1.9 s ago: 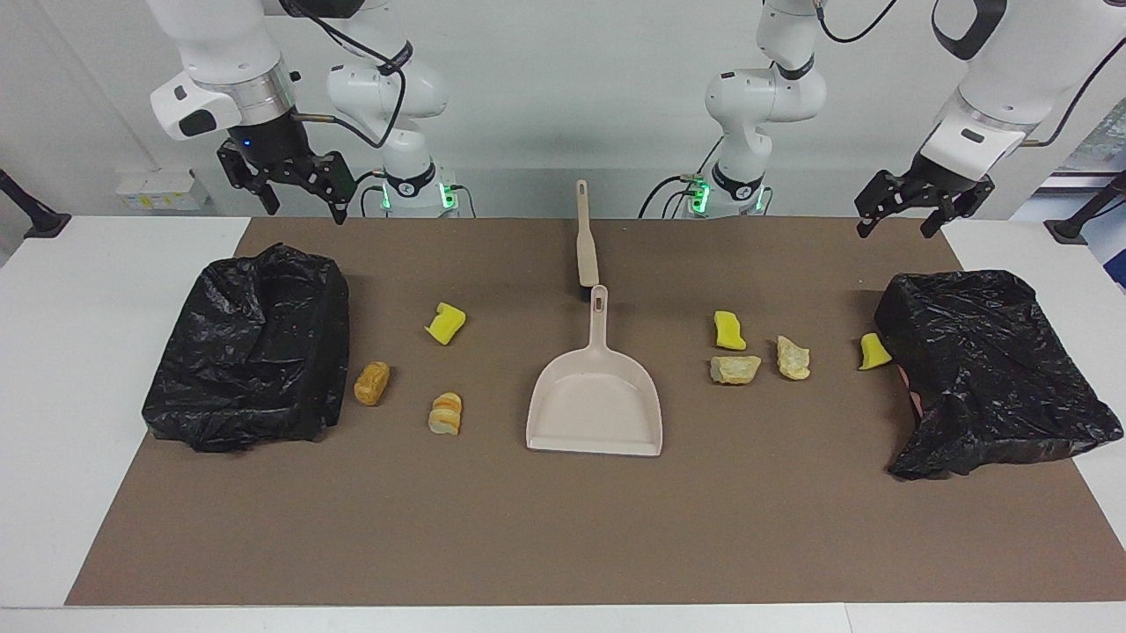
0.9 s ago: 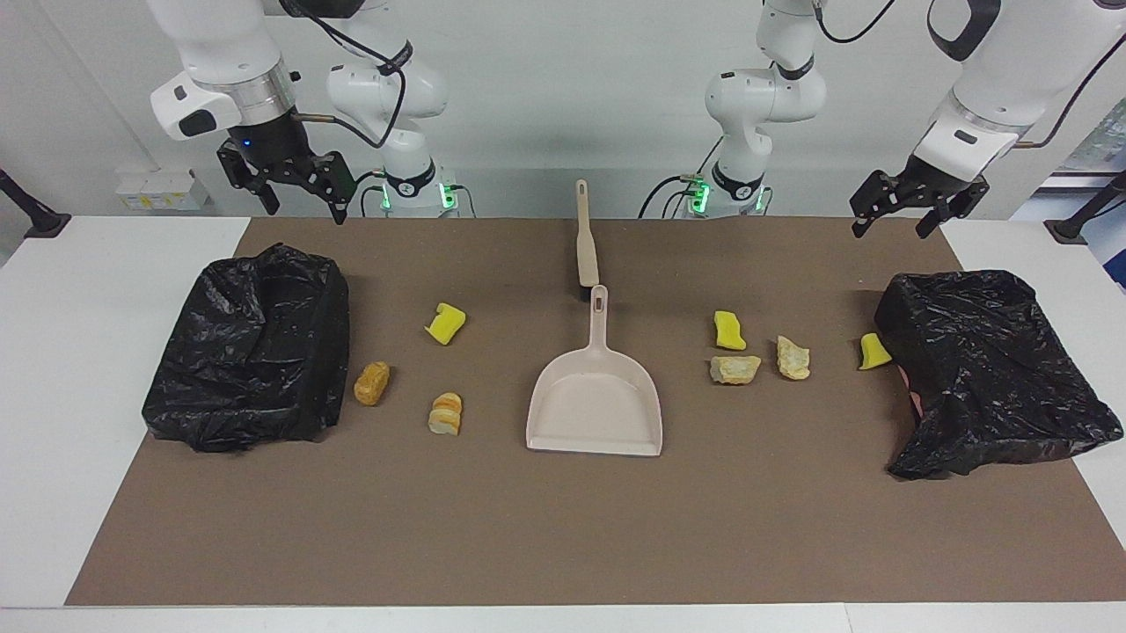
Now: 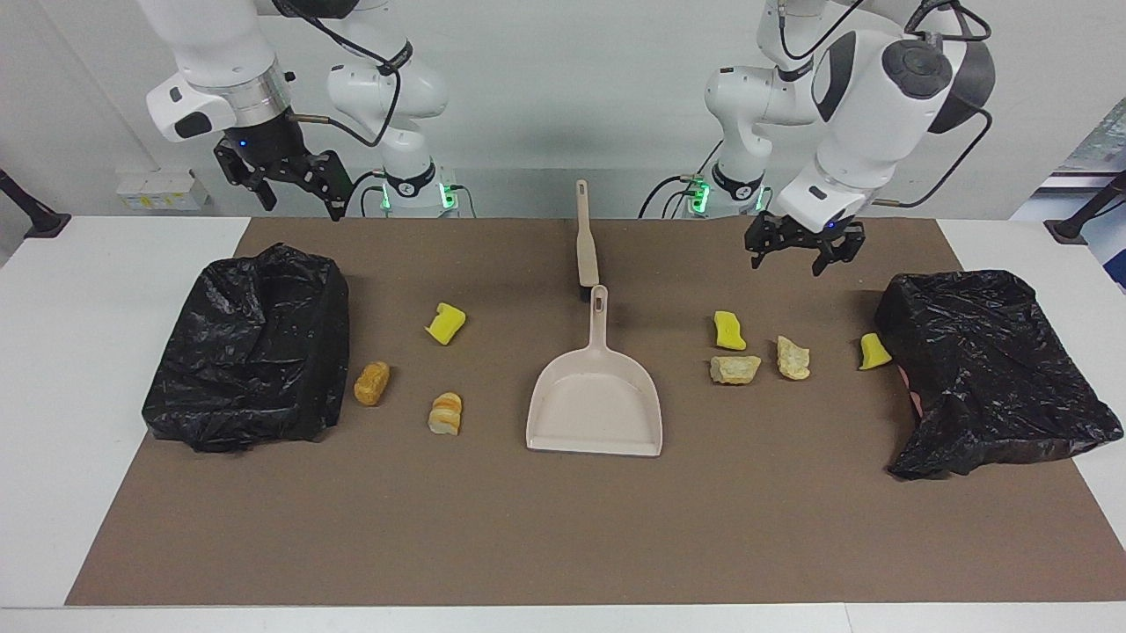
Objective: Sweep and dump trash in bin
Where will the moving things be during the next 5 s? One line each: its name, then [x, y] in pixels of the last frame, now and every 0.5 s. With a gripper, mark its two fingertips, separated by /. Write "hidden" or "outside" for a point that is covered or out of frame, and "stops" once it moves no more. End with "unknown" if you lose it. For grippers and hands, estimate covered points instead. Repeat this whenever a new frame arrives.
beige dustpan: [595, 394] [595, 394] [595, 394] [595, 394] [595, 394] [595, 394] [590, 395] [573, 398] [567, 390] [567, 366] [570, 355]
beige hand brush: [586, 243] [586, 243] [586, 243] [586, 243] hidden hidden hidden hidden [612, 264] [699, 281] [792, 295]
robot's left gripper: [758, 265]/[815, 271] [721, 274]/[771, 281] [658, 264]/[702, 274] [591, 229]/[632, 236] [566, 215]/[606, 221] [563, 212]/[600, 216] [565, 212]/[593, 215] [569, 215]/[588, 217] [589, 225]/[600, 225] [658, 240]/[670, 235] [754, 263]/[763, 255]
robot's right gripper: [273, 207]/[335, 216] [288, 231]/[351, 239] [421, 302]/[479, 310] [533, 305]/[585, 311] [573, 317]/[620, 320] [585, 317]/[613, 319] [591, 317]/[606, 318] [540, 317]/[556, 314] [493, 326]/[507, 317] [475, 336]/[482, 322] [488, 342]/[490, 328]

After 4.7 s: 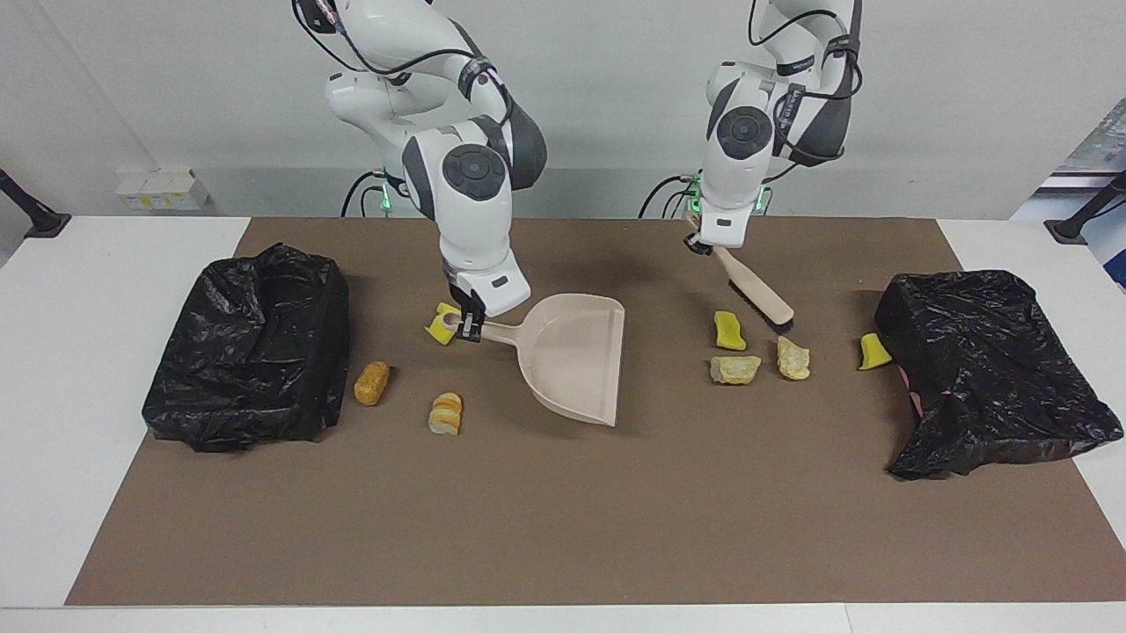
beige dustpan: [563, 353] [576, 357] [591, 364] stops
beige hand brush: [751, 288] [827, 301] [869, 318] [826, 329] [824, 336] [870, 336] [873, 338] [802, 338] [847, 327] [795, 324] [755, 322]
yellow sponge wedge: [874, 352] [874, 352] [874, 352] [874, 352] [874, 352] [875, 351] [866, 352] [786, 348] [826, 346] [820, 355] [815, 362]
pale bread chunk: [793, 359] [793, 359] [792, 359] [779, 361] [772, 362] [772, 362] [772, 362] [764, 362] stops
robot's left gripper: [702, 251]/[712, 244] [787, 269]/[796, 261] [838, 283]/[850, 278] [817, 292]/[829, 289] [781, 290]/[794, 288] [860, 293]/[873, 290] [848, 297]/[861, 295] [780, 293]/[793, 292] [821, 281]/[834, 280] [790, 291]/[802, 291] [729, 274]/[740, 275]
robot's right gripper: [473, 340]/[477, 325] [498, 347]/[499, 333] [514, 355]/[516, 342] stops

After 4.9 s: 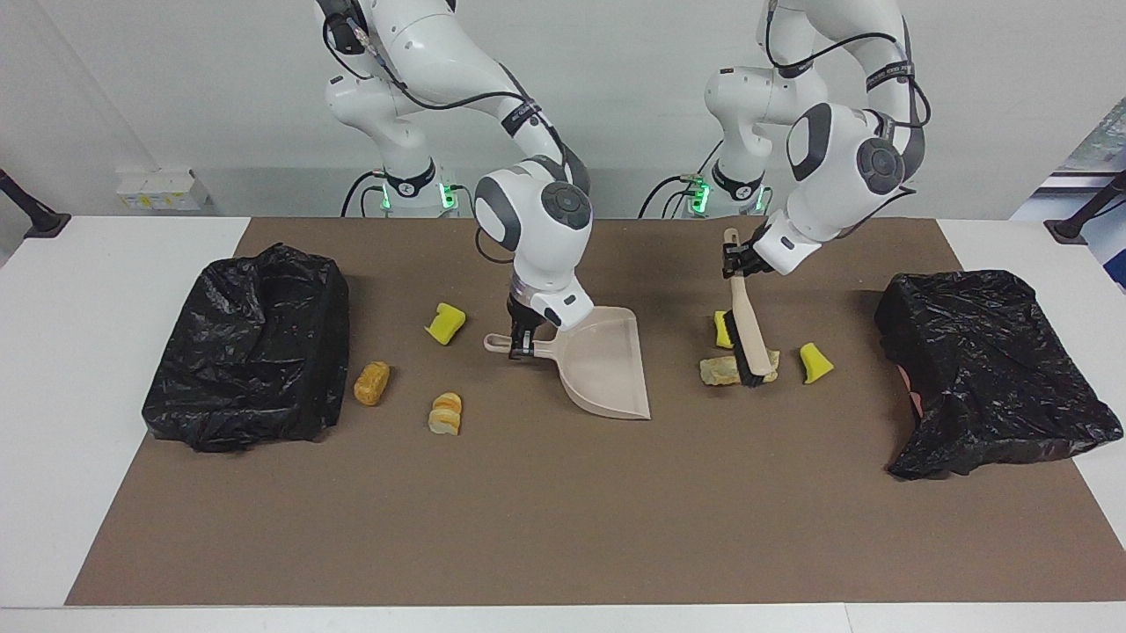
beige hand brush: [746, 322] [827, 323] [853, 329] [797, 334] [725, 327] [649, 317] [642, 321] [687, 336] [675, 346] [650, 346] [691, 355]
yellow sponge piece: [728, 329] [728, 329] [728, 329] [720, 326] [682, 318] [639, 303] [628, 314] [623, 331] [621, 336] [613, 332] [605, 333]
yellow sponge wedge: [815, 362] [819, 363] [817, 364] [785, 361] [714, 355] [629, 347] [605, 357] [605, 358] [605, 359] [602, 355] [596, 356]
pale bread wedge: [723, 369] [723, 369] [723, 369] [712, 371] [675, 381] [651, 389] [648, 391] [649, 389] [638, 386] [613, 385] [602, 389]
pale bread chunk: [762, 362] [762, 362] [762, 362] [748, 361] [693, 357] [608, 355] [579, 364] stops
robot's left gripper: [727, 277]/[738, 277] [796, 277]/[807, 276] [834, 293]/[845, 291] [764, 296]/[775, 293] [696, 290]/[707, 287] [624, 275]/[635, 274] [611, 276]/[622, 276] [661, 288]/[672, 286] [662, 309]/[674, 308] [632, 294]/[644, 297] [673, 312]/[685, 313]

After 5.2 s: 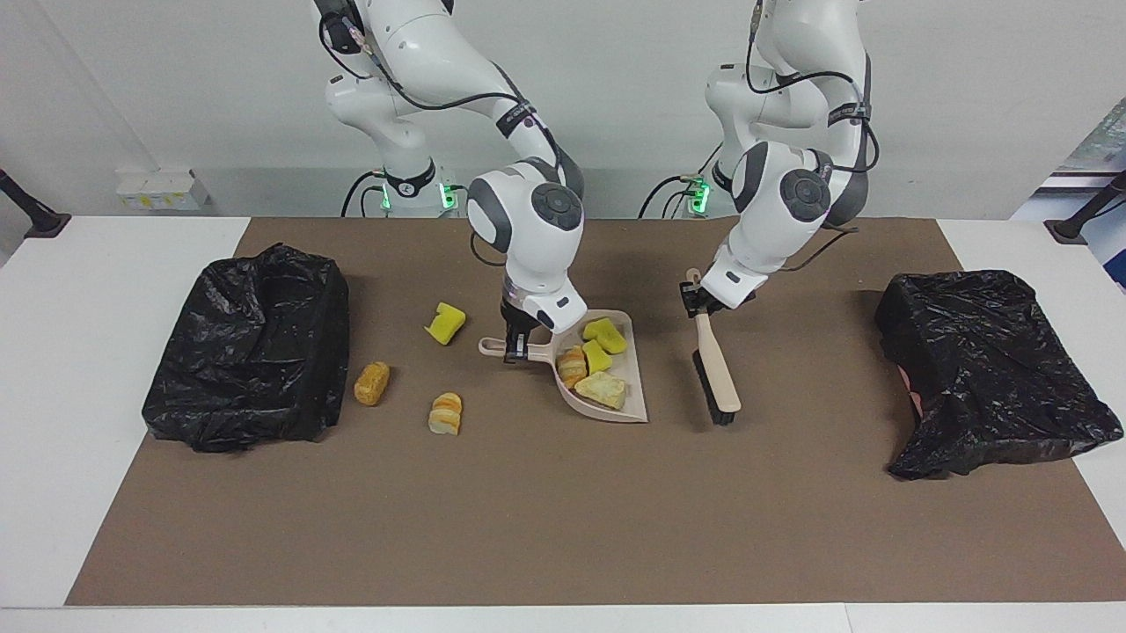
beige dustpan: [591, 362] [539, 362] [435, 333] [314, 310] [244, 298] [220, 299] [208, 289] [187, 271] [224, 295] [297, 340] [398, 402]
beige hand brush: [713, 360] [737, 360] [735, 360] [718, 341] [665, 314] [623, 290] stops
yellow sponge piece: [603, 334] [558, 331] [463, 299] [344, 276] [278, 267] [261, 276] [300, 281] stops
yellow sponge wedge: [595, 357] [546, 355] [447, 325] [325, 303] [258, 290] [243, 294] [293, 301] [296, 308] [296, 308] hidden [296, 308]
pale bread wedge: [602, 390] [549, 392] [446, 362] [316, 340] [251, 327] [236, 327] [287, 330] [270, 365] [257, 390] stops
pale bread chunk: [572, 366] [519, 368] [418, 338] [293, 312] [225, 299] [206, 299] [261, 306] [267, 311] hidden hidden [267, 311]
robot's left gripper: [690, 315]/[702, 315] [709, 316]/[721, 315] [707, 315]/[719, 313] [691, 296]/[704, 294] [630, 268]/[642, 266] [602, 256]/[614, 254] [611, 269]/[653, 264] [683, 286]/[729, 283] [786, 281]/[837, 280] [851, 256]/[906, 253] [858, 243]/[917, 242]
robot's right gripper: [510, 362]/[510, 348] [444, 365]/[446, 351] [334, 333]/[339, 317] [204, 304]/[212, 289] [109, 283]/[117, 268] [102, 272]/[108, 258] [102, 247]/[108, 232] [80, 212]/[89, 197] [117, 224]/[131, 212] [208, 258]/[226, 249] [361, 304]/[380, 301]

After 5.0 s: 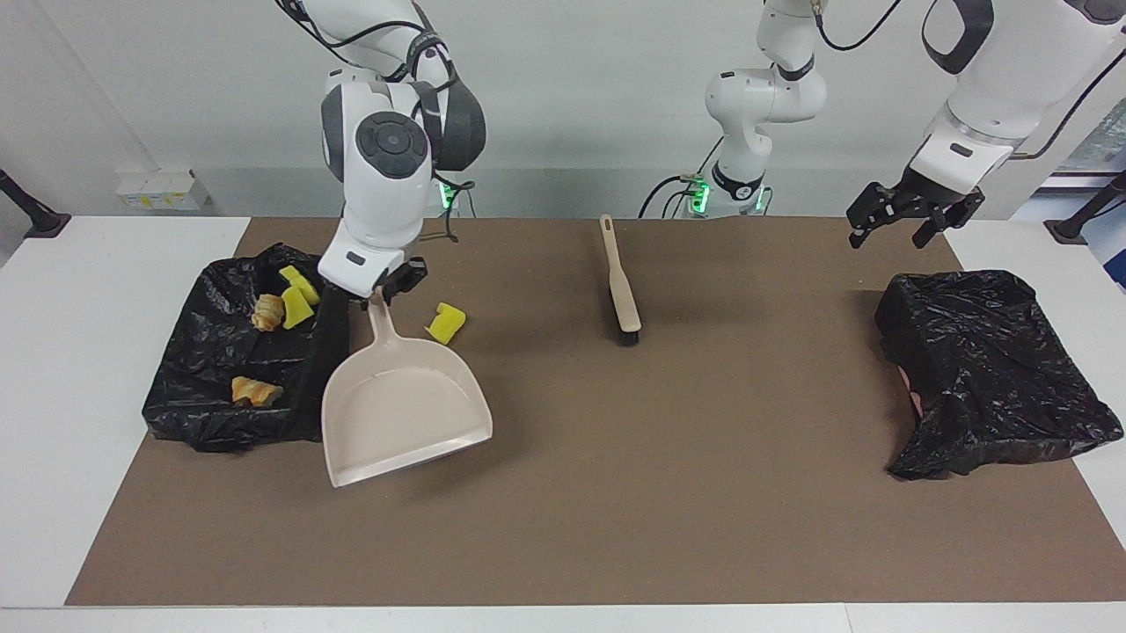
beige dustpan: [401, 404] [516, 423] [611, 437] [650, 439] [652, 436] [653, 433] [653, 433] [653, 433] [649, 433] [653, 437] [675, 441]
beige hand brush: [621, 288] [621, 288] [621, 288] hidden hidden [621, 288] [621, 288] [621, 288] [621, 287] [604, 277] [543, 272]
robot's left gripper: [858, 243]/[917, 242] [857, 242]/[916, 242] [850, 240]/[908, 241] [836, 240]/[894, 242] [809, 256]/[867, 260] [776, 291]/[835, 298] [699, 332]/[754, 338] [626, 361]/[676, 366] [618, 360]/[660, 361] [635, 361]/[651, 362] [689, 359]/[707, 363]
robot's right gripper: [365, 305]/[384, 302] [501, 324]/[520, 324] [598, 349]/[614, 349] [624, 357]/[640, 355] [627, 349]/[646, 348] [606, 308]/[646, 306] [608, 260]/[650, 256] [595, 234]/[629, 229] [606, 239]/[617, 238] [602, 229]/[613, 228] [552, 218]/[564, 220]

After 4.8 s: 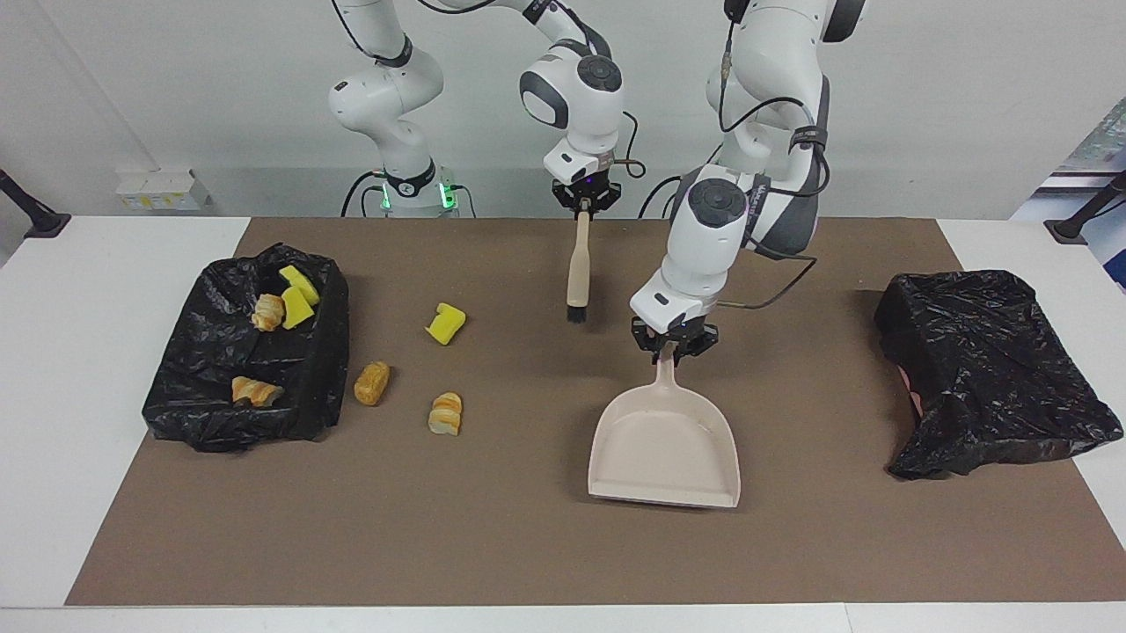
beige dustpan: [665, 443] [691, 439] [672, 407] [646, 371] [623, 351] [617, 348] [619, 349] [617, 351] [612, 349] [605, 342] [603, 339]
beige hand brush: [579, 265] [488, 281] [422, 308] [360, 337] [368, 365] [420, 389] [507, 361] [538, 319] [492, 305] [429, 304] [422, 305]
golden brown bread roll: [371, 382] [371, 382] [371, 382] [371, 382] [389, 393] [443, 412] [531, 383] [574, 348] [580, 331] [576, 324] [574, 322]
striped croissant piece: [445, 413] [445, 413] [445, 413] [445, 413] [445, 413] [476, 413] [556, 378] [601, 354] [608, 345] [602, 340] [600, 338]
robot's left gripper: [656, 361]/[673, 363] [725, 355]/[742, 363] [733, 353]/[744, 368] [717, 335]/[723, 350] [685, 319]/[690, 332] [682, 317]/[687, 331] [682, 316]/[688, 329] [679, 316]/[686, 329] [678, 318]/[683, 331] [670, 315]/[674, 328] [670, 315]/[674, 327]
robot's right gripper: [577, 218]/[589, 219] [507, 224]/[519, 228] [422, 251]/[435, 256] [368, 275]/[381, 280] [382, 294]/[395, 298] [422, 326]/[436, 328] [491, 303]/[504, 301] [528, 254]/[540, 250] [479, 236]/[492, 236] [442, 244]/[454, 248] [428, 239]/[439, 243]

